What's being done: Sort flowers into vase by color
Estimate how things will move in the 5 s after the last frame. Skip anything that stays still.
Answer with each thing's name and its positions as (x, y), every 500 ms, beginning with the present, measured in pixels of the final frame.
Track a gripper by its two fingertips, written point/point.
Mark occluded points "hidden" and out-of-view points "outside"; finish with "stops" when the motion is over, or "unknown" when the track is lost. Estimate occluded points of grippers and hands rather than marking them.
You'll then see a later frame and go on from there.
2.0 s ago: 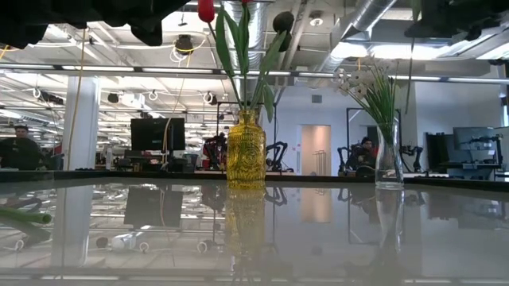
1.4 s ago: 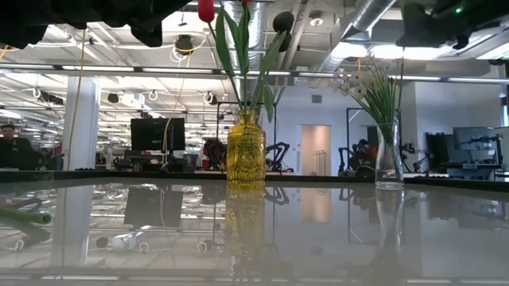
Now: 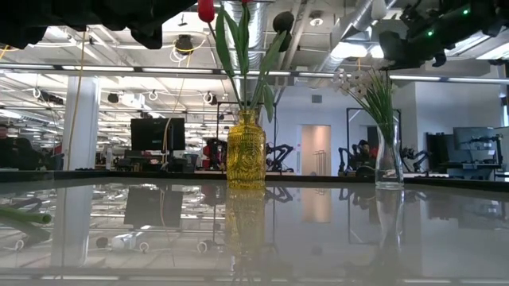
white tulip: (387, 73) (391, 83) (396, 93) (398, 98) stops
white tulip: (12, 214) (12, 214) (12, 214) (12, 214) (12, 214) (12, 214) (12, 214) (18, 197) (68, 118) (76, 107) (86, 87)
robot's left gripper: outside outside outside outside (173, 48)/(163, 40) outside outside outside (73, 126)/(73, 126) (133, 92)/(133, 92) (154, 93)/(154, 93)
robot's right gripper: (378, 67)/(380, 67) (383, 78)/(393, 78) (392, 76)/(403, 78) (417, 83)/(423, 89) (410, 51)/(405, 70) (372, 57)/(357, 76) (343, 85)/(325, 96) (330, 86)/(316, 96) (332, 70)/(309, 76) (290, 77)/(278, 66) (235, 106)/(231, 85)

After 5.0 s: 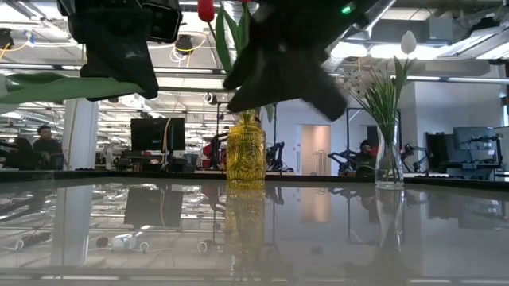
white tulip: (86, 87) (92, 89) (115, 78) (248, 41) (335, 27) (369, 38) (364, 56) (363, 65) (364, 76) (374, 89) (375, 97)
robot's left gripper: (154, 93)/(154, 93) (155, 94)/(155, 94) (168, 93)/(167, 86) (195, 55)/(194, 47) (203, 30)/(199, 21) (201, 33)/(197, 23) (206, 28)/(202, 17) (207, 23)/(204, 12) (210, 26)/(207, 16) stops
robot's right gripper: (235, 106)/(231, 85) (232, 93)/(231, 84) (231, 118)/(231, 117) (317, 96)/(317, 96) (338, 42)/(338, 42) (371, 52)/(371, 52) (366, 70)/(367, 70) (365, 79)/(365, 79) (366, 88)/(366, 88) (372, 91)/(376, 91) (374, 91)/(376, 91)

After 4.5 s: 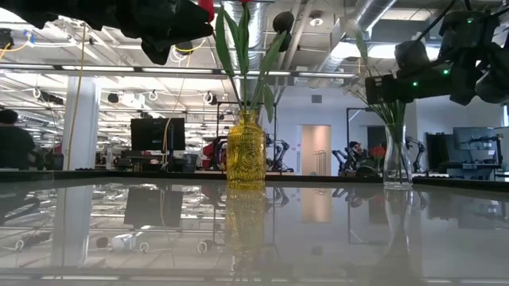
white tulip: (374, 89) (375, 97) (377, 106) (378, 110) (381, 111) stops
robot's left gripper: (212, 29)/(209, 18) (212, 29)/(209, 18) (211, 25)/(207, 14) (207, 18)/(200, 5) (201, 21)/(193, 8) (200, 22)/(191, 9) (195, 27)/(185, 15) (187, 33)/(175, 22) (185, 25)/(174, 20) (160, 14)/(155, 6) (131, 33)/(124, 24)
robot's right gripper: (372, 91)/(376, 91) (374, 91)/(376, 91) (371, 92)/(378, 89) (363, 85)/(372, 78) (369, 107)/(376, 101) (377, 109)/(378, 106) (397, 83)/(392, 88) (431, 50)/(423, 66) (365, 39)/(354, 53) (334, 45)/(332, 49) (358, 68)/(358, 68)

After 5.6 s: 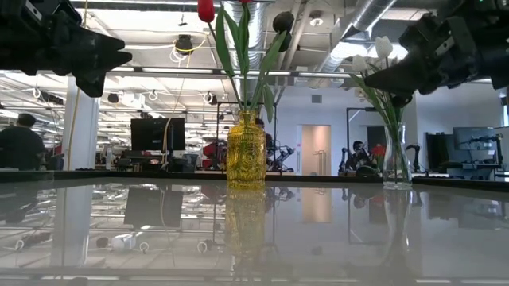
robot's left gripper: (130, 55)/(124, 46) (127, 61)/(120, 52) (126, 71)/(118, 62) (125, 72)/(118, 63) (126, 72)/(119, 65) (128, 73)/(122, 68) (136, 71)/(130, 65) (139, 90)/(135, 85) (140, 95)/(138, 90) stops
robot's right gripper: (365, 80)/(365, 80) (372, 89)/(372, 90) (373, 89)/(372, 89) (382, 104)/(381, 105) (388, 110)/(388, 111) (395, 109)/(395, 109) stops

